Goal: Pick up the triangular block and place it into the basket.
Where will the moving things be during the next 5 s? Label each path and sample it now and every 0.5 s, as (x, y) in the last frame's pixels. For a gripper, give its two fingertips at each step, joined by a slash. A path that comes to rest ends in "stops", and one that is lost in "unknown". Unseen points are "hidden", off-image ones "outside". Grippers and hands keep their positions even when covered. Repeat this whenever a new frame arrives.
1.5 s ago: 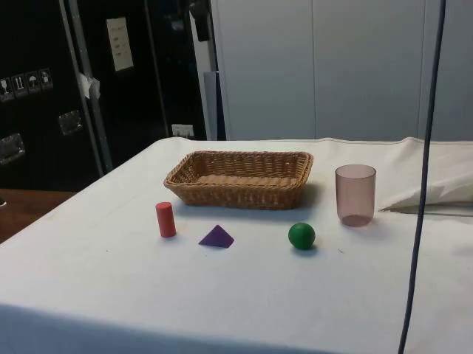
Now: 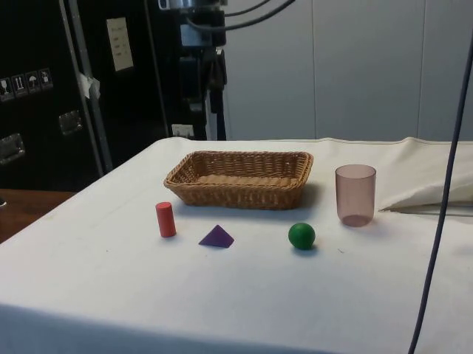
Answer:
purple triangular block: (217, 237) (217, 237) (217, 237) (217, 237) (217, 237) (217, 237) (217, 237) (214, 240) (213, 241) (211, 240) (205, 209)
black robot gripper: (199, 126)/(217, 112) (200, 153)/(218, 137) (201, 180)/(219, 162) (203, 202)/(222, 182) (203, 219)/(224, 197) (202, 232)/(223, 210) (201, 242)/(223, 219) (206, 244)/(217, 232) (208, 243)/(216, 235) (206, 242)/(214, 234) (199, 212)/(207, 204)

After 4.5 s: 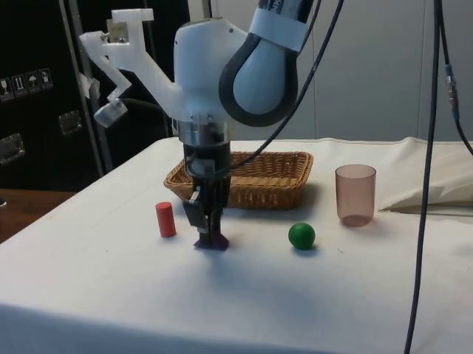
purple triangular block: (211, 240) (205, 209) (202, 182) (205, 163) (213, 152) (226, 146) (241, 145) (247, 159) (246, 172) (245, 182) (245, 184)
black robot gripper: (206, 242)/(214, 234) (199, 212)/(207, 204) (196, 184)/(205, 178) (199, 164)/(207, 159) (207, 153)/(215, 148) (221, 147)/(229, 142) (236, 146)/(243, 142) (242, 161)/(248, 156) (242, 174)/(248, 168) (238, 176)/(252, 160) (231, 167)/(246, 150)

